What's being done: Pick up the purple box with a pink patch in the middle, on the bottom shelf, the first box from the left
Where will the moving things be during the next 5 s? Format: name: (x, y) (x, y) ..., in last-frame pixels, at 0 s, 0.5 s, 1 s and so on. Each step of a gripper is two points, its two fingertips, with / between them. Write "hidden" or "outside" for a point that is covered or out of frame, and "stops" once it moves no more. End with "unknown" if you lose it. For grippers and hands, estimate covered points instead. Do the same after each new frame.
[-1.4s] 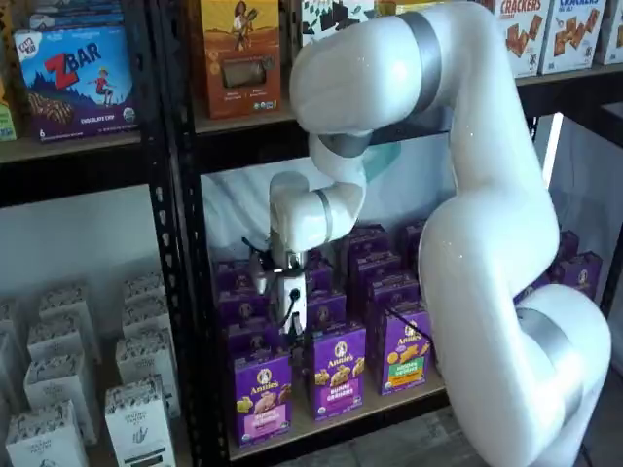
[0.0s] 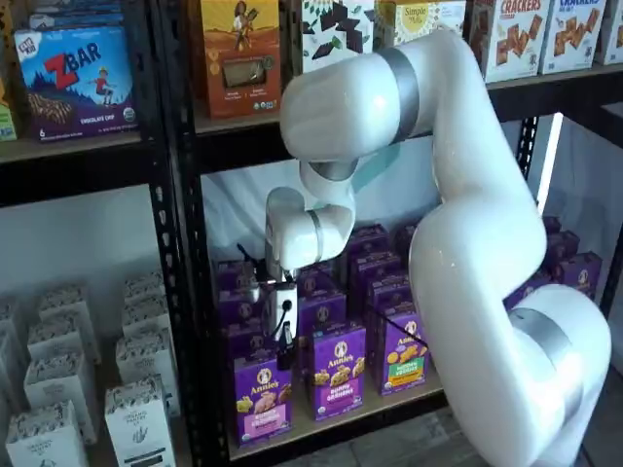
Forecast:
purple box with pink patch: (262, 399) (262, 399) (262, 399) (262, 399) (262, 399) (262, 399) (262, 400) (262, 401) (263, 401) (268, 399) (277, 396)
white gripper with black fingers: (284, 369)/(277, 348) (283, 374)/(276, 353) (281, 379)/(274, 359) (278, 385)/(272, 365) (277, 388)/(272, 368) (277, 388)/(272, 370) (278, 387)/(273, 373) (278, 385)/(274, 374) (279, 384)/(275, 374) (284, 382)/(280, 371) (293, 378)/(289, 367)

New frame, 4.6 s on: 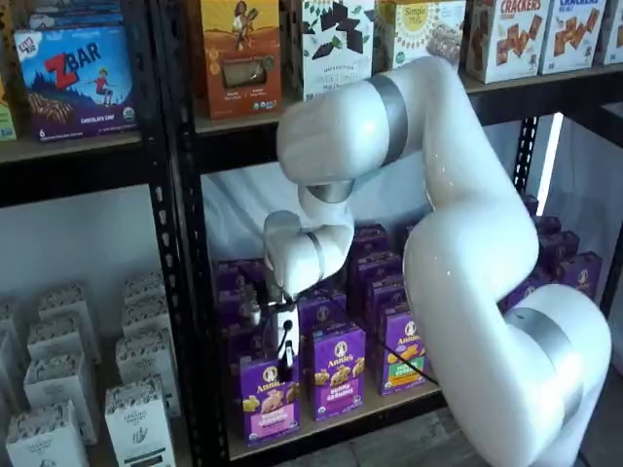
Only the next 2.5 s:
purple box with pink patch: (270, 399) (279, 395) (288, 391) (300, 386) (316, 380) (325, 376)
white gripper with black fingers: (285, 381)/(281, 371) (295, 377)/(291, 366) (305, 372)/(301, 362) (316, 367)/(311, 357) (329, 362)/(323, 352) (336, 358)/(330, 348)

